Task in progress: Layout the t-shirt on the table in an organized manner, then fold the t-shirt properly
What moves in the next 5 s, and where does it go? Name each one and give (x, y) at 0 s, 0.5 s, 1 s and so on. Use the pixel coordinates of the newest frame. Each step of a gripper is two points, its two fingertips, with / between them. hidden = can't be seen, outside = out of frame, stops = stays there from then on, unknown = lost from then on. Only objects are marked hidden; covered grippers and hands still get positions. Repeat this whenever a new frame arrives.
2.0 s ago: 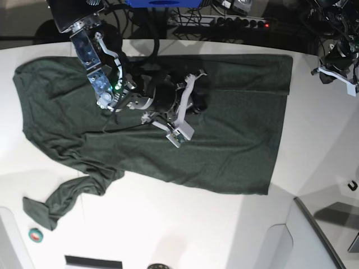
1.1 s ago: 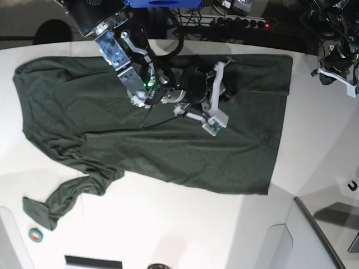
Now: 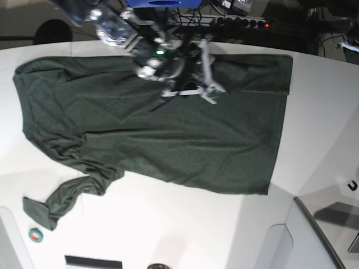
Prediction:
robot's left gripper: (350, 54)/(349, 54) (340, 45)/(340, 46) (340, 46)/(340, 46) (340, 46)/(340, 46) (340, 46)/(340, 46) (340, 48)/(340, 48) (327, 60)/(327, 60) (264, 91)/(264, 91) (272, 91)/(272, 91) (279, 90)/(279, 90) (285, 87)/(285, 87)
robot's right gripper: (216, 70)/(206, 82) (225, 77)/(217, 89) (219, 88)/(218, 90) (220, 88)/(220, 89) (238, 93)/(238, 93) (253, 96)/(243, 110) (59, 182)/(45, 185) (50, 165)/(37, 166) (52, 158)/(39, 159) (36, 154)/(23, 153) (31, 170)/(18, 169)

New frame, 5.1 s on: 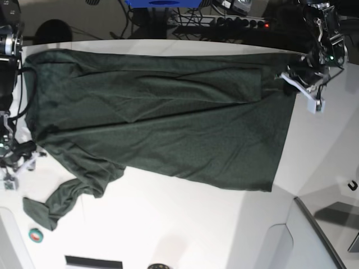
robot's left gripper: (286, 94)/(286, 94) (299, 95)/(299, 95) (314, 94)/(314, 94) (314, 92)/(314, 92) (314, 92)/(314, 92) (313, 93)/(313, 93) (288, 97)/(288, 97) (291, 98)/(291, 98) (297, 108)/(297, 108) (306, 105)/(306, 105) (312, 131)/(301, 136)
robot's right gripper: (36, 171)/(22, 170) (59, 169)/(47, 169) (67, 164)/(54, 163) (53, 177)/(53, 177) (53, 177)/(52, 177) (40, 164)/(29, 162) (44, 127)/(44, 127) (34, 119)/(34, 119) (33, 156)/(21, 153) (44, 155)/(32, 152) (45, 152)/(34, 148)

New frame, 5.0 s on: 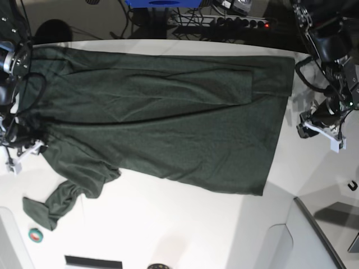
dark green long-sleeved t-shirt: (155, 119) (155, 119) (154, 119) (154, 119) (153, 115) (149, 111) (149, 111) (149, 111) (149, 111) (149, 112) (150, 117)
robot's left gripper: (312, 131)/(301, 136) (283, 150)/(271, 154) (282, 150)/(271, 155) (271, 148)/(271, 148) (293, 137)/(292, 137) (292, 114)/(292, 114) (305, 127)/(288, 128) (298, 157)/(282, 162) (290, 149)/(274, 154) (276, 151)/(275, 152) (288, 182)/(287, 182)
robot's right gripper: (45, 152)/(34, 148) (39, 151)/(38, 151) (34, 158)/(34, 158) (35, 158)/(34, 158) (36, 157)/(35, 157) (35, 154)/(35, 154) (35, 154)/(35, 154) (35, 155)/(35, 155) (36, 155)/(35, 155) (35, 155)/(35, 155) (34, 167)/(33, 167)

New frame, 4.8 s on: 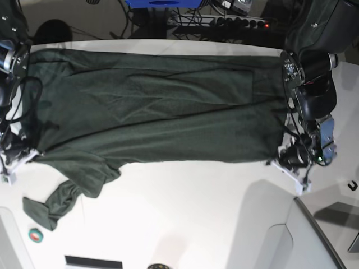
dark green long-sleeved t-shirt: (149, 113) (152, 123) (151, 123) (148, 118) (145, 113) (143, 110) (142, 107) stops
robot's left gripper: (278, 163)/(277, 163) (286, 188)/(285, 188) (290, 180)/(289, 180) (294, 151)/(294, 151) (284, 121)/(283, 121) (297, 117)/(297, 117) (291, 108)/(290, 108) (288, 106)/(287, 106) (287, 102)/(286, 102) (305, 111)/(284, 111) (343, 87)/(327, 94)
robot's right gripper: (35, 162)/(34, 162) (31, 177)/(30, 177) (34, 172)/(34, 172) (30, 168)/(29, 168) (30, 148)/(30, 148) (30, 145)/(30, 145) (24, 130)/(23, 130) (28, 122)/(28, 122) (29, 123)/(28, 123) (16, 135)/(5, 133) (61, 181)/(49, 181)

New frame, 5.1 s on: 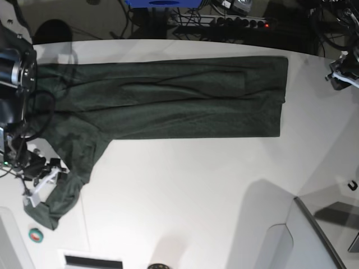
robot's left gripper: (346, 82)/(336, 86) (337, 66)/(337, 66) (336, 66)/(336, 66) (337, 67)/(337, 67) (335, 67)/(335, 67) (324, 75)/(324, 75) stops
robot's right gripper: (66, 183)/(54, 182) (67, 165)/(55, 164) (61, 162)/(60, 162) (61, 169)/(61, 169) (51, 160)/(50, 160) (56, 147)/(53, 147) (70, 164)/(57, 162) (76, 163)/(65, 162) (71, 163)/(71, 164) (70, 140)/(70, 140) (84, 100)/(83, 101)

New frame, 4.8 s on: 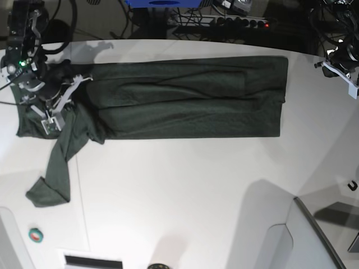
dark green long-sleeved t-shirt: (145, 103) (145, 103) (145, 103) (145, 103) (147, 102) (148, 101) (150, 100) (153, 99) stops
robot's left gripper: (325, 74)/(325, 74) (326, 74)/(326, 74) (325, 71)/(325, 71) (326, 66)/(326, 66) (324, 63)/(324, 63) (324, 63)/(324, 63) (324, 64)/(324, 64) (324, 64)/(324, 64) (324, 64)/(324, 64) (323, 61)/(323, 61) (324, 53)/(324, 53)
robot's right gripper: (79, 111)/(78, 112) (87, 101)/(79, 103) (71, 169)/(58, 172) (74, 172)/(61, 173) (71, 163)/(70, 163) (63, 171)/(62, 172) (104, 152)/(103, 152) (185, 127)/(184, 129) (200, 107)/(193, 122) (188, 150)/(177, 157) (180, 146)/(169, 150)

